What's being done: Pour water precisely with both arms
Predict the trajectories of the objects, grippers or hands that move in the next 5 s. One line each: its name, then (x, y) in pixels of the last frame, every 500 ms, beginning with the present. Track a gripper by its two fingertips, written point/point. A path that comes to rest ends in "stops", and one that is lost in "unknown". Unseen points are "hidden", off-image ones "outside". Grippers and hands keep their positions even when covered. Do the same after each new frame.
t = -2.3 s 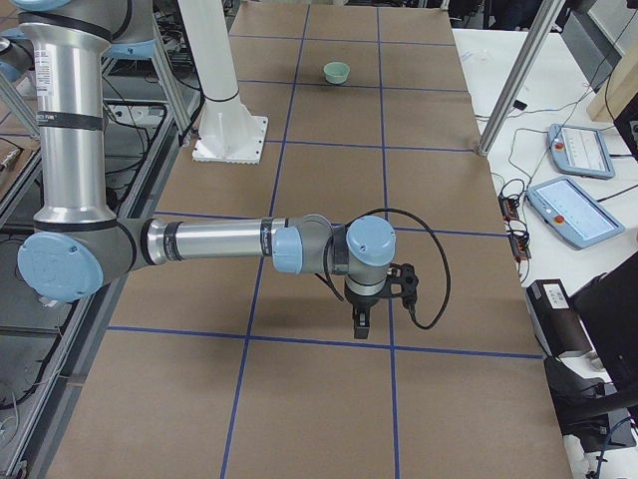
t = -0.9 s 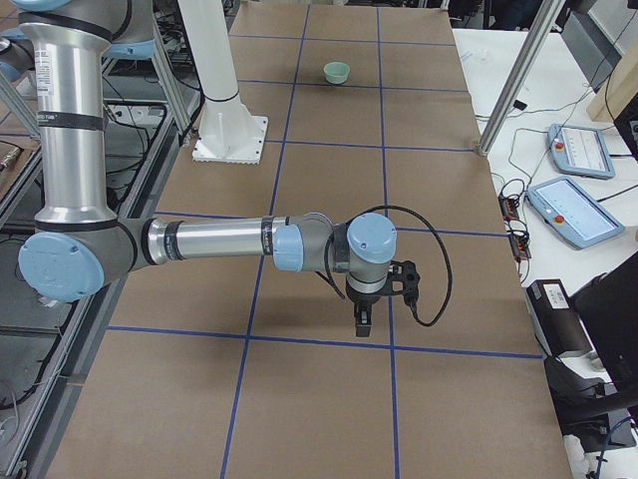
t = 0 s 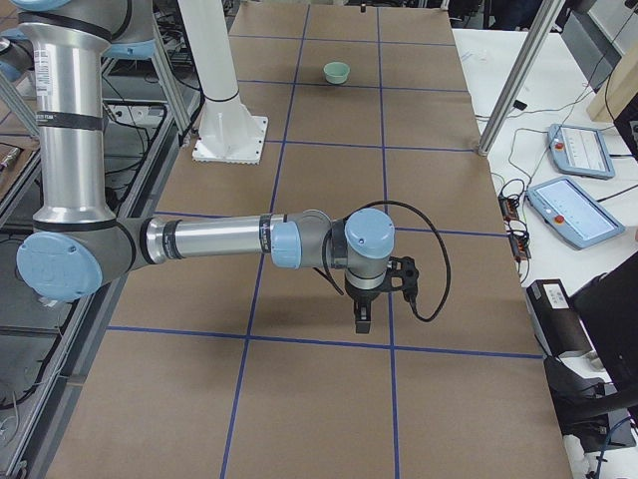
pale green bowl: (337, 73) (337, 73) (337, 73) (337, 73) (337, 73) (341, 70) (346, 66) (352, 71) (360, 100) (368, 129) (368, 136)
robot's left gripper: (361, 5)/(363, 11) (349, 30)/(352, 37) (339, 45)/(340, 52) (333, 54)/(334, 62) (338, 61)/(339, 69) (339, 66)/(339, 70) (337, 64)/(337, 65) (352, 59)/(352, 59) (361, 89)/(361, 89) (366, 123)/(366, 123) (358, 133)/(358, 134)

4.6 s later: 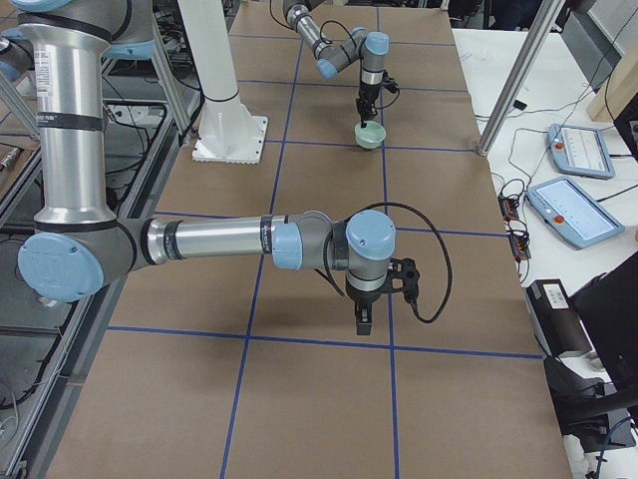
robot's left gripper: (364, 126)/(364, 127) (358, 133)/(358, 134) (366, 109)/(375, 116) (376, 71)/(387, 78) (373, 60)/(384, 67) stops
robot's right gripper: (360, 292)/(362, 328) (360, 292)/(362, 327) (372, 280)/(376, 315) (379, 249)/(382, 283) (353, 210)/(348, 236) (335, 212)/(326, 233) (327, 224)/(318, 243) (338, 234)/(330, 254) (346, 240)/(340, 261) (346, 244)/(344, 266) (349, 243)/(347, 264)

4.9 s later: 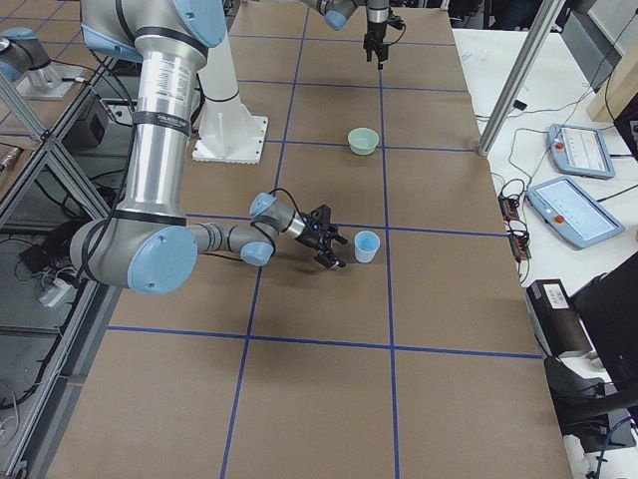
light blue cup: (367, 246) (367, 246) (367, 246) (367, 246) (368, 246) (380, 229) (392, 211) (398, 191) (380, 162) (362, 132) (358, 130)
robot's left gripper: (369, 62)/(380, 69) (369, 62)/(380, 69) (369, 62)/(379, 70) (369, 62)/(379, 70) (369, 62)/(379, 70) (369, 62)/(379, 69) (368, 61)/(378, 68) (367, 58)/(377, 65) (365, 54)/(373, 62) (366, 48)/(370, 56) (368, 38)/(371, 47)
robot's right gripper: (347, 244)/(346, 265) (356, 239)/(355, 260) (363, 239)/(361, 260) (368, 239)/(367, 260) (372, 241)/(371, 261) (380, 241)/(379, 257) (396, 215)/(401, 230) (398, 165)/(407, 178) (365, 128)/(377, 139) (354, 124)/(367, 133) (353, 127)/(366, 136)

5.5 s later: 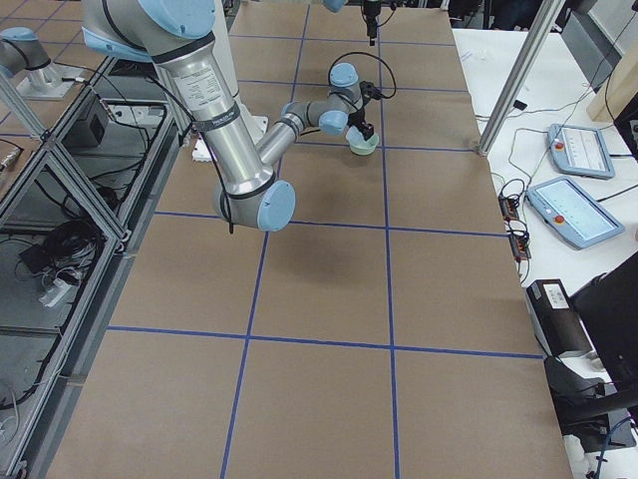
light blue cup: (356, 134) (353, 133) (350, 132) (349, 133) (348, 133) (348, 130) (348, 128) (352, 123) (359, 117) (364, 148) (369, 183)
robot's right gripper: (353, 130)/(366, 139) (349, 133)/(362, 142) (347, 130)/(360, 138) (346, 133)/(359, 141) (344, 134)/(357, 141) (343, 132)/(356, 139) (342, 131)/(355, 138) (348, 127)/(360, 135) (358, 114)/(369, 125) (373, 135)/(377, 149) (375, 184)/(369, 199)

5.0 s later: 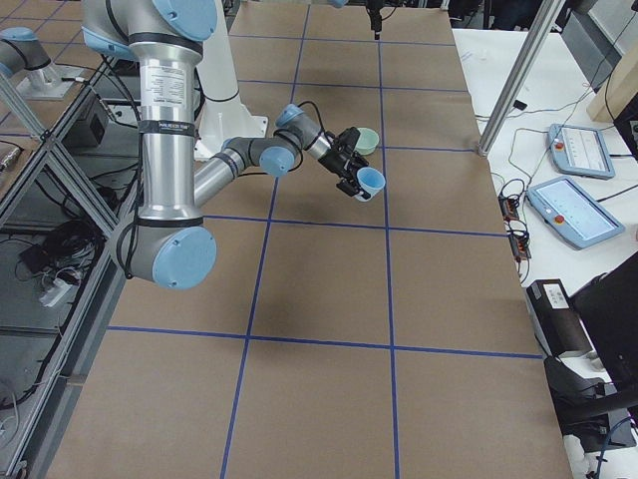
light blue cup: (369, 184) (352, 206) (337, 226) (337, 231) (336, 236) (336, 241) (335, 243) stops
robot's left gripper: (373, 30)/(376, 39) (373, 29)/(377, 38) (373, 29)/(376, 38) (373, 30)/(377, 38) (373, 29)/(377, 38) (373, 29)/(377, 38) (374, 29)/(377, 38) (374, 29)/(377, 38) (373, 30)/(376, 38) (375, 30)/(378, 39) (373, 50)/(379, 57)
robot's right gripper: (374, 184)/(369, 199) (352, 208)/(346, 222) (346, 226)/(340, 240) (346, 235)/(339, 249) (345, 238)/(339, 252) (345, 238)/(337, 254) (344, 236)/(335, 254) (343, 237)/(334, 256) (341, 229)/(335, 250) (347, 209)/(342, 229) (363, 212)/(361, 233)

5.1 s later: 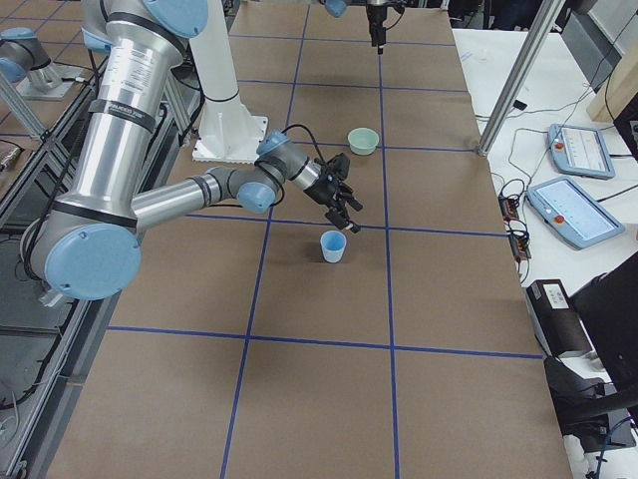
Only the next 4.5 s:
pale green bowl: (363, 141) (363, 141) (363, 141) (363, 141) (363, 141) (363, 119) (364, 95) (365, 72) (358, 56) (354, 46)
robot's left gripper: (369, 59)/(376, 66) (356, 88)/(363, 98) (353, 114)/(360, 125) (357, 124)/(363, 135) (359, 130)/(363, 137) (363, 132)/(363, 132) (369, 105)/(369, 105) (363, 64)/(363, 64) (356, 38)/(356, 38) (354, 42)/(354, 42)
robot's right gripper: (366, 217)/(365, 239) (366, 243)/(369, 270) (365, 252)/(371, 279) (365, 254)/(370, 282) (365, 255)/(370, 283) (365, 254)/(370, 282) (365, 253)/(371, 281) stops

